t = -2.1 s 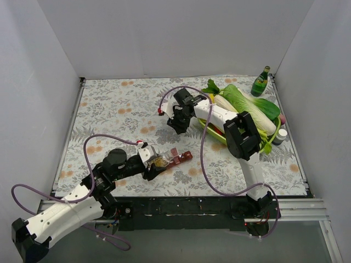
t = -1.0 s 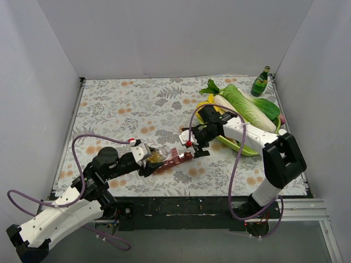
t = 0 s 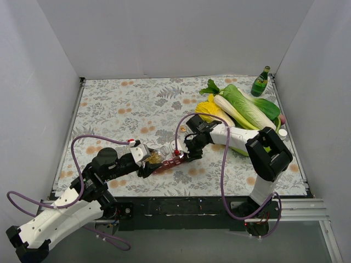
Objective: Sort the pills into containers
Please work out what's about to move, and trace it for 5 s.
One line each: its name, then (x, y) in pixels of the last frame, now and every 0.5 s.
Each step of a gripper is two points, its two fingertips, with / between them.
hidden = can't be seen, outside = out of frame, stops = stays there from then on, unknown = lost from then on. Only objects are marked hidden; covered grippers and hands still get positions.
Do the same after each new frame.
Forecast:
clear pill bottle with yellow pills: (159, 155) (161, 158) (164, 162) (162, 150) (158, 128) (150, 111) (153, 127) (164, 142) (169, 154) (175, 157) (177, 157)
robot's left gripper: (158, 152)/(163, 162) (160, 154)/(164, 163) (163, 158)/(166, 167) (166, 162)/(169, 170) (166, 131)/(171, 141) (153, 106)/(156, 116) (161, 118)/(163, 130) (166, 145)/(169, 154) (171, 155)/(173, 162) (175, 159)/(178, 165) (176, 159)/(179, 166)
robot's right gripper: (188, 161)/(185, 154) (197, 158)/(195, 150) (202, 159)/(198, 145) (197, 157)/(193, 138) (207, 143)/(208, 125) (208, 144)/(209, 126) (209, 144)/(210, 125) (213, 145)/(216, 127) (217, 147)/(221, 130) stops

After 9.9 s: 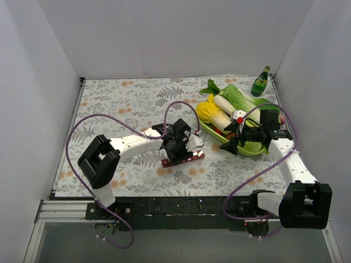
clear pill bottle with yellow pills: hidden hidden hidden hidden (171, 153) (162, 152) (152, 152) (151, 154) (153, 156) (155, 157) (161, 160)
robot's left gripper: (176, 155)/(178, 163) (176, 155)/(178, 163) (175, 155)/(178, 163) (175, 156)/(178, 164) (173, 153)/(177, 161) (162, 144)/(167, 152) (156, 146)/(161, 156) (156, 148)/(160, 158) (155, 148)/(160, 158) (157, 150)/(161, 160) (165, 157)/(167, 166)
robot's right gripper: (219, 146)/(224, 130) (219, 146)/(224, 130) (219, 146)/(224, 130) (219, 146)/(224, 130) (219, 147)/(223, 130) (203, 132)/(201, 113) (183, 136)/(179, 121) (185, 137)/(181, 125) (183, 134)/(181, 125) (181, 134)/(180, 128) (182, 130)/(180, 121)

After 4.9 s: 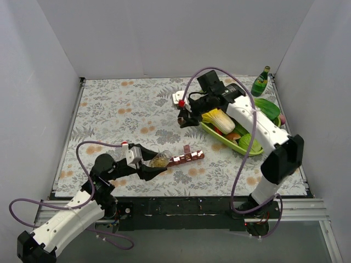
clear pill bottle with yellow pills: (161, 160) (166, 164) (171, 167) (175, 169) (179, 169) (183, 167) (184, 166) (183, 165) (183, 164) (183, 161) (181, 159)
small gold bottle cap: (180, 121) (199, 135) (202, 141) (202, 145) (198, 152) (195, 158) (193, 157) (192, 156) (191, 157) (191, 155) (188, 154)
robot's left gripper: (164, 156)/(167, 166) (171, 162)/(173, 171) (175, 165)/(176, 174) (178, 168)/(179, 177) (182, 170)/(184, 179) (186, 165)/(188, 174) (186, 166)/(189, 174) (186, 164)/(188, 173) (185, 163)/(188, 171) (184, 160)/(188, 168) (185, 156)/(189, 164)
robot's right gripper: (180, 127)/(178, 119) (198, 141)/(196, 132) (200, 147)/(198, 138) (200, 151)/(198, 142) (197, 157)/(194, 149) (193, 165)/(189, 157) (192, 163)/(188, 155) (191, 162)/(188, 154) (191, 163)/(187, 155) (189, 160)/(187, 153) (186, 159)/(185, 149)

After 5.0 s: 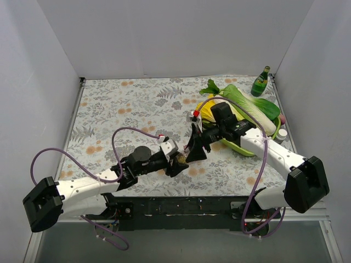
clear pill bottle with yellow pills: (181, 159) (184, 161) (185, 166) (185, 167) (183, 163) (183, 157) (184, 167) (185, 168) (180, 164) (177, 168) (177, 171)
small gold bottle cap: (188, 154) (191, 156) (191, 161) (192, 161) hidden (188, 150) (190, 162) (191, 163) (186, 159) (183, 162) (182, 165)
robot's left gripper: (184, 156)/(188, 164) (185, 161)/(188, 170) (186, 167)/(188, 176) (186, 167)/(188, 176) (182, 162)/(186, 168) (184, 157)/(188, 165) (185, 168)/(187, 176) (186, 170)/(188, 178) (179, 162)/(184, 169) (176, 160)/(181, 168) (179, 173)/(181, 181)
robot's right gripper: (185, 160)/(185, 151) (193, 152)/(187, 132) (200, 173)/(188, 156) (192, 168)/(187, 161) (186, 160)/(186, 155) (191, 155)/(189, 142) (199, 174)/(188, 155) (193, 172)/(187, 162) (184, 163)/(184, 156) (192, 172)/(187, 154) (203, 180)/(192, 161)

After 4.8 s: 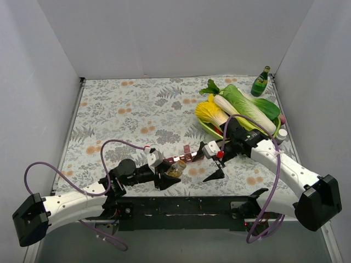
clear pill bottle with yellow pills: (175, 170) (180, 173) (183, 175) (183, 172) (183, 168) (183, 172) (185, 179) (185, 176) (177, 165) (176, 168) (177, 174)
small gold bottle cap: (181, 164) (185, 168) (189, 170) (188, 167) (186, 161) (188, 166) (190, 174) (190, 174) hidden (179, 162) (182, 169)
robot's left gripper: (178, 170)/(181, 178) (182, 176)/(183, 184) (186, 176)/(187, 184) (186, 175)/(187, 183) (181, 165)/(186, 172) (186, 175)/(188, 184) (188, 180)/(189, 189) (186, 178)/(188, 186) (177, 162)/(183, 168) (178, 169)/(181, 177) (180, 175)/(183, 183)
robot's right gripper: (202, 181)/(192, 162) (202, 179)/(191, 160) (196, 180)/(184, 165) (190, 176)/(185, 168) (184, 166)/(184, 160) (196, 171)/(185, 153) (197, 183)/(184, 169) (190, 180)/(184, 171) (179, 170)/(178, 157) (190, 171)/(179, 152) (183, 179)/(175, 168)

